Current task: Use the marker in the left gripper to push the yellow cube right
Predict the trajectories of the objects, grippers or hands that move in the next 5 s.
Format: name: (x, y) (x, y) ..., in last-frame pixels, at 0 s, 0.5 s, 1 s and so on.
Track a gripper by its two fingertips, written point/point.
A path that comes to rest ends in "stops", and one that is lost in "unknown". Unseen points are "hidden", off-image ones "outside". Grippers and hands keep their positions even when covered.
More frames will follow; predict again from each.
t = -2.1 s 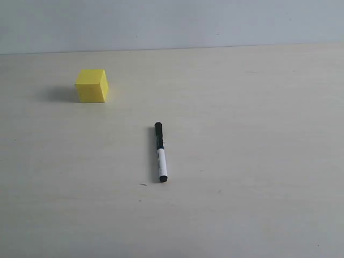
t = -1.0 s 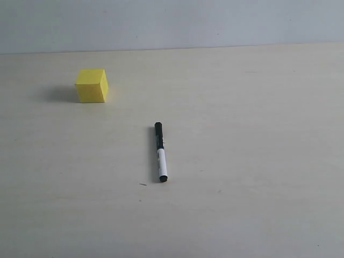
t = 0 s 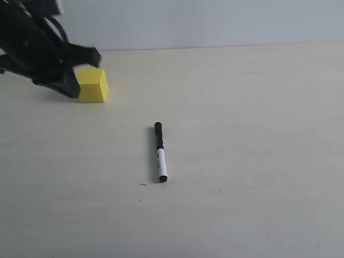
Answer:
yellow cube: (92, 85) (92, 85) (92, 85) (92, 85) (92, 85) (92, 85) (102, 86) (114, 86) (127, 86) (144, 85) (160, 84)
black and white marker: (161, 152) (161, 152) (161, 152) (162, 152) (163, 152) hidden hidden hidden (86, 88) (67, 94) (118, 86)
robot's left gripper: (77, 97)/(78, 97) (152, 141)/(152, 141) (147, 161)/(173, 164) (155, 166)/(172, 167) (148, 147)/(158, 150) (17, 70)/(30, 74) outside (26, 83)/(26, 91) (54, 85)/(54, 93) (54, 90)/(53, 98) (104, 82)/(104, 91)

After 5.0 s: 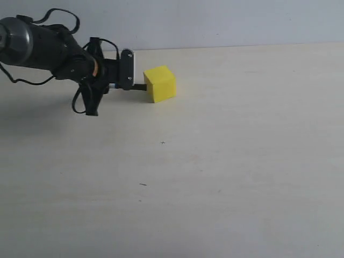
yellow cube: (160, 84) (168, 83) (175, 81) (181, 79) (181, 79) (181, 79) (181, 79) (204, 78) (226, 77) (235, 77) (236, 77)
black and white marker: (118, 86) (101, 90) (113, 86) (122, 84) (122, 83) (121, 82) (121, 81) (146, 83) (172, 85) hidden hidden
robot's left gripper: (104, 82)/(104, 91) (88, 87)/(88, 95) (127, 82)/(128, 90) (112, 81)/(112, 89) (112, 80)/(112, 88) (111, 79)/(112, 87) (111, 79)/(112, 87) (141, 74)/(141, 83) (180, 80)/(181, 88) (154, 78)/(155, 86) (174, 79)/(175, 87)

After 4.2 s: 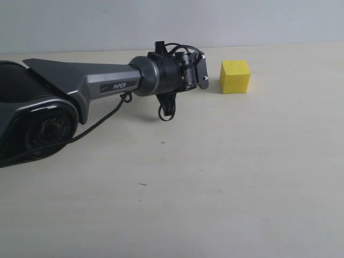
black and white marker: (180, 85) hidden hidden hidden hidden hidden (150, 121) (127, 130) (129, 150) (145, 146) (154, 131)
robot's left gripper: (160, 79)/(161, 87) (153, 77)/(155, 85) (184, 80)/(186, 88) (146, 75)/(148, 83) (99, 91)/(105, 98) (126, 132)/(135, 136) (141, 138)/(152, 139) (96, 145)/(109, 143) (121, 165)/(134, 164) (141, 161)/(153, 160) (151, 144)/(161, 143)

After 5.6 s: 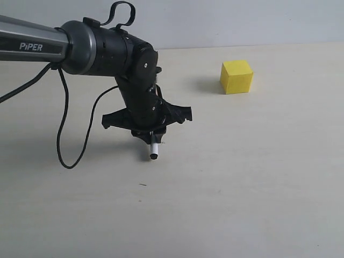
robot's left gripper: (150, 144)/(160, 143) (150, 144)/(160, 143) (150, 148)/(159, 147) (150, 148)/(160, 147) (136, 148)/(165, 148) (129, 102)/(158, 109) (160, 66)/(161, 67) (113, 34)/(113, 35) (82, 66)/(83, 66) outside outside

